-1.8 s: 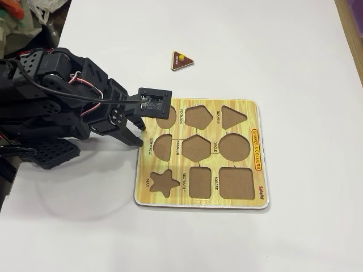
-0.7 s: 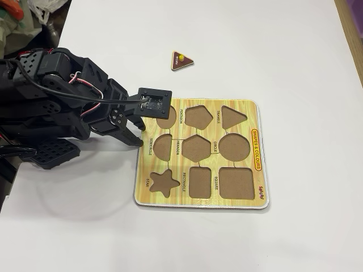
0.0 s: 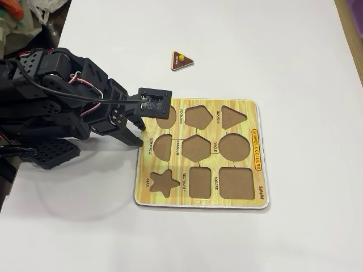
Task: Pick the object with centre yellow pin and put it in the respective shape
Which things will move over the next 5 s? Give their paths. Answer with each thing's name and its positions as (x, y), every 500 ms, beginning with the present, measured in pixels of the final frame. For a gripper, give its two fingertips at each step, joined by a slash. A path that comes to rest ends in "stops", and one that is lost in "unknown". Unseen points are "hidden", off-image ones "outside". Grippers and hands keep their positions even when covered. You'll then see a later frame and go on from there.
gripper: (144, 133)/(142, 145) (144, 133)/(142, 145) (144, 133)/(142, 145) (137, 126)/(135, 139) (158, 97)/(157, 109) (159, 65)/(159, 75) (171, 41)/(172, 51) (174, 47)/(175, 56) (187, 48)/(188, 58) (187, 48)/(188, 58) (181, 56)/(182, 65)

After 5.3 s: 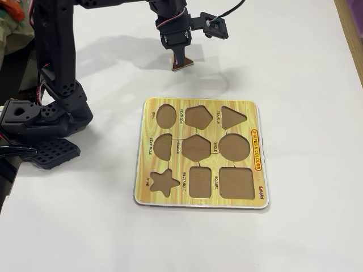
brown triangle piece with yellow pin: (181, 61) (181, 61) (181, 61) (181, 61) (189, 64) (204, 81) (216, 96) (226, 103) (233, 110) (233, 118) (232, 123)
gripper: (180, 58)/(181, 67) (181, 58)/(181, 67) (179, 60)/(179, 69) (179, 62)/(179, 65) (187, 59)/(187, 62) (205, 79)/(205, 83) (214, 99)/(214, 103) (223, 104)/(224, 108) (233, 105)/(234, 109) (235, 115)/(237, 119) (229, 119)/(230, 123)

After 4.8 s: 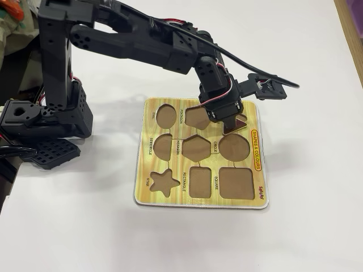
gripper: (229, 121)/(230, 124) (228, 116)/(229, 120) (225, 109)/(227, 113) (225, 108)/(226, 111) (214, 101)/(215, 105) (190, 112)/(190, 117) (175, 114)/(175, 118) (171, 130)/(170, 134) (152, 136)/(151, 140) (144, 138)/(143, 142) (141, 138)/(140, 142)

